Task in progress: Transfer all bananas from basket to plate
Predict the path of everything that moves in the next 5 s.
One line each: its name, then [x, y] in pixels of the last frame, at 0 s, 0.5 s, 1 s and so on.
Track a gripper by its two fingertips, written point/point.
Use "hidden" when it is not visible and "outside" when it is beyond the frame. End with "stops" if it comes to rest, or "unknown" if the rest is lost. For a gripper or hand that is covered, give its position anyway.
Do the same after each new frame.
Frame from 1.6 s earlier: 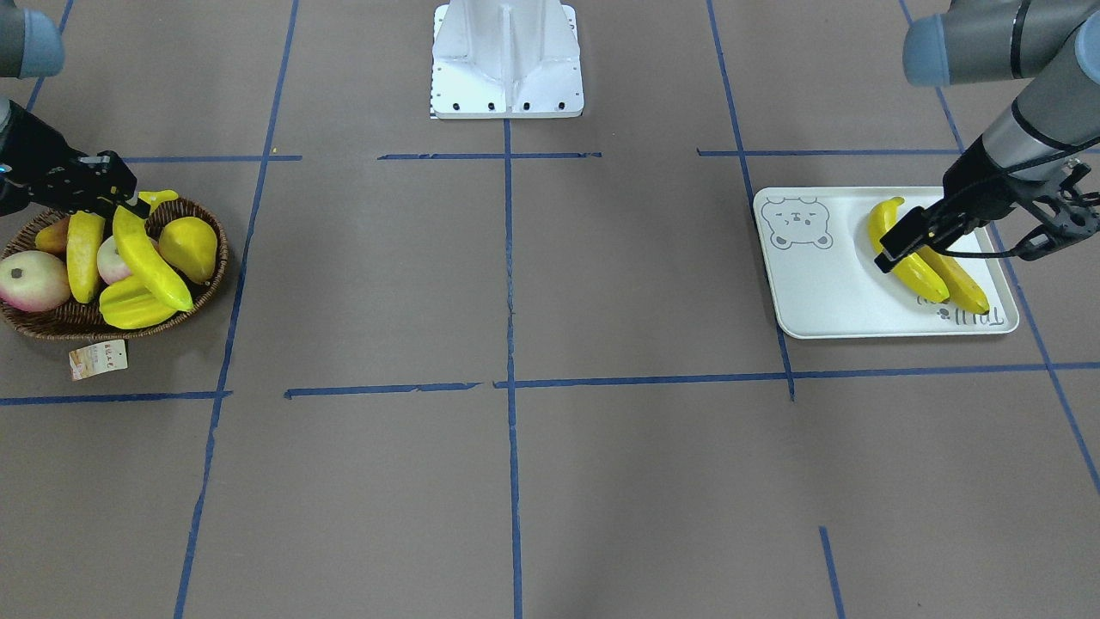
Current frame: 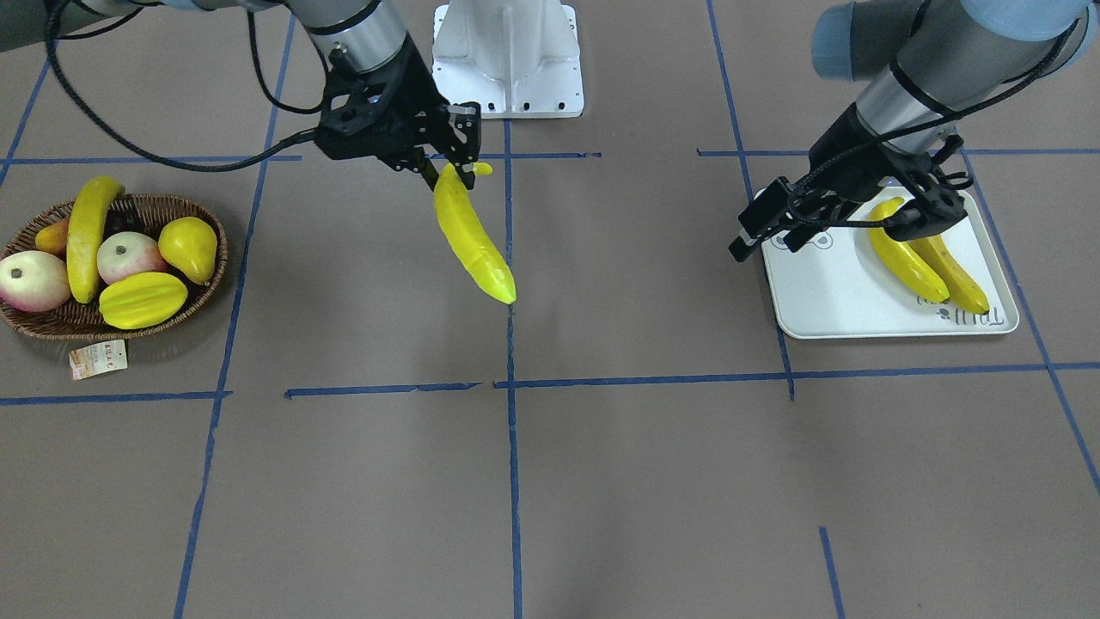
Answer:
yellow banana with pale tip: [471, 234] [507, 218] [544, 202] [574, 189] [574, 189] [580, 192] [593, 197] [708, 238] [798, 262] [875, 276] [879, 279]
robot's left gripper: [788, 248]/[738, 256] [692, 223]/[643, 224] [628, 202]/[576, 199] [596, 185]/[545, 181] [583, 183]/[543, 181] [572, 185]/[550, 184] [581, 191]/[560, 190] [689, 238]/[670, 241] [828, 261]/[808, 264] [870, 271]/[850, 276] [900, 274]/[855, 286]
robot's right gripper: [468, 185]/[439, 188] [542, 151]/[513, 156] [563, 142]/[535, 148] [565, 142]/[536, 147] [564, 142]/[536, 148] [569, 137]/[531, 145] [579, 109]/[511, 128] [539, 84]/[471, 108] [521, 98]/[453, 119] [517, 102]/[450, 122] [513, 103]/[445, 124]

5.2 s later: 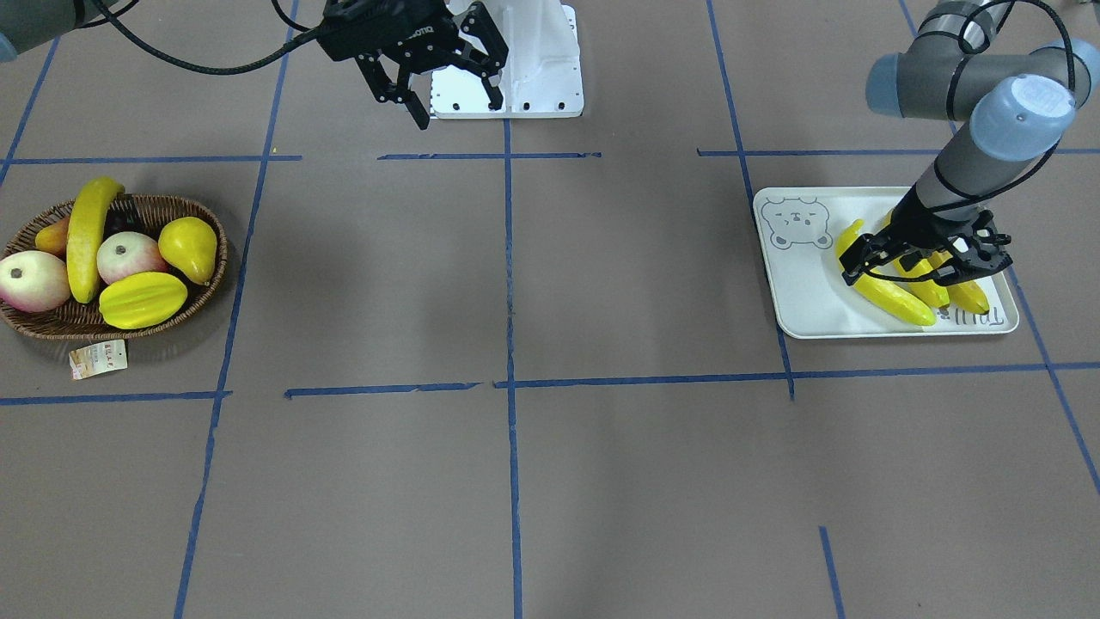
yellow banana with dark tip: [86, 236] [86, 236] [86, 236] [86, 236] [86, 236] [86, 236] [86, 236] [91, 242] [97, 250] [142, 251] [309, 227]
robot's left gripper: [899, 267]/[846, 280] [878, 246]/[823, 252] [862, 241]/[807, 245] [853, 242]/[798, 246] [848, 242]/[793, 246] [843, 241]/[788, 245] [841, 241]/[786, 245] [840, 241]/[786, 245] [830, 242]/[775, 246] [817, 240]/[762, 243] [786, 221]/[733, 217]
robot's right gripper: [496, 108]/[428, 126] [395, 119]/[328, 134] [266, 124]/[195, 138] [156, 150]/[80, 157] [125, 189]/[51, 192] [118, 203]/[46, 203] [119, 206]/[50, 207] [116, 201]/[87, 202] [68, 191]/[35, 192] [191, 215]/[161, 221] [397, 188]/[370, 198]

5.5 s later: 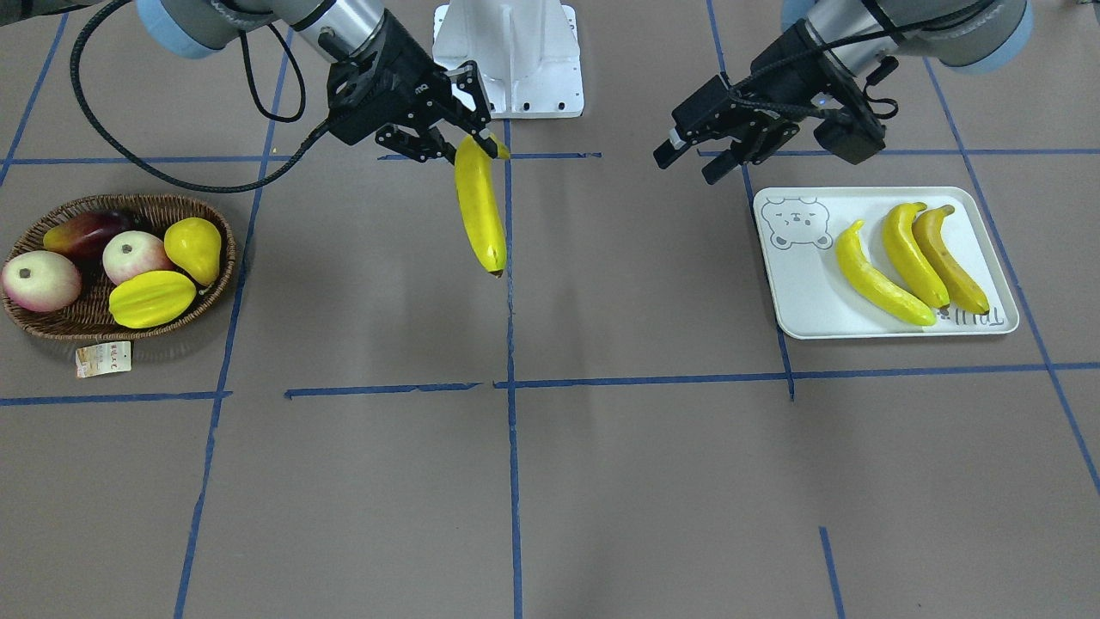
yellow banana with dark tip: [479, 203] [517, 175] [554, 147] [567, 136] [571, 131] [586, 135] [654, 167] [722, 199] [785, 230] [798, 248] [810, 266]
robot's left gripper: [700, 178]/[656, 163] [642, 167]/[597, 148] [606, 159]/[560, 140] [587, 156]/[541, 139] [570, 153]/[535, 140] [554, 148]/[537, 143] [560, 153]/[544, 148] [639, 213]/[623, 211] [784, 256]/[768, 260] [831, 277]/[815, 283] [837, 283]/[814, 291]
robot's right gripper: [496, 153]/[472, 168] [554, 111]/[531, 129] [575, 92]/[552, 112] [579, 86]/[556, 106] [582, 84]/[559, 104] [587, 65]/[557, 94] [590, 38]/[538, 90] [551, 10]/[500, 67] [525, 13]/[474, 68] [518, 22]/[467, 76] [517, 26]/[465, 79]

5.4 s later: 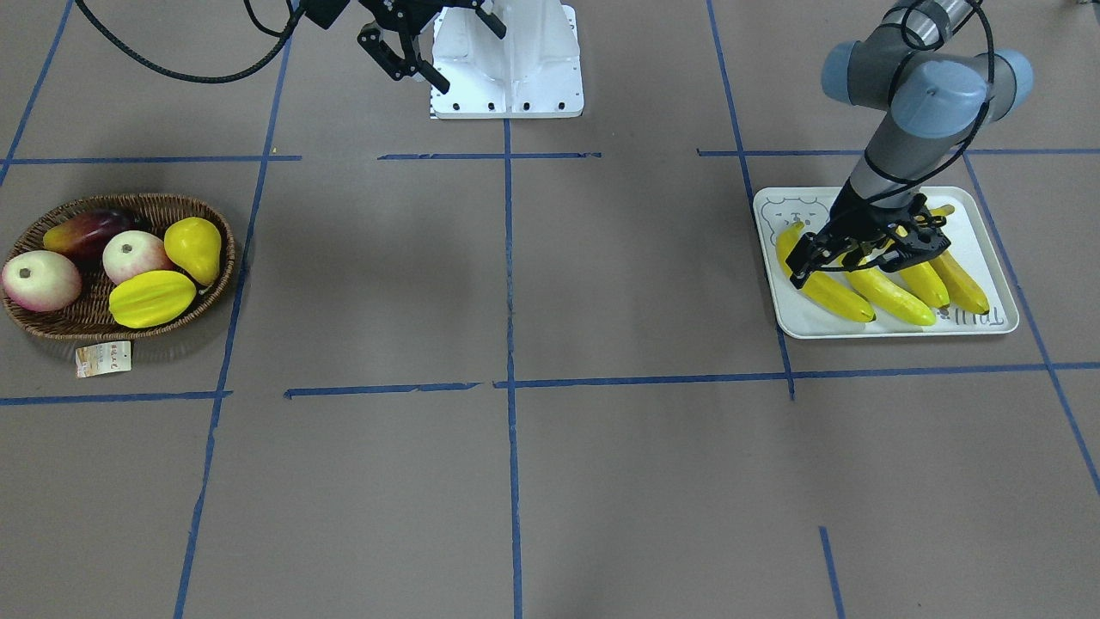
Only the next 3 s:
robot's left gripper: [844, 270]/[796, 285] [912, 272]/[853, 280] [1095, 263]/[1020, 264] outside outside stops
robot's right gripper: [503, 39]/[451, 90] [401, 136]/[337, 165] [182, 252]/[97, 274] outside outside outside outside

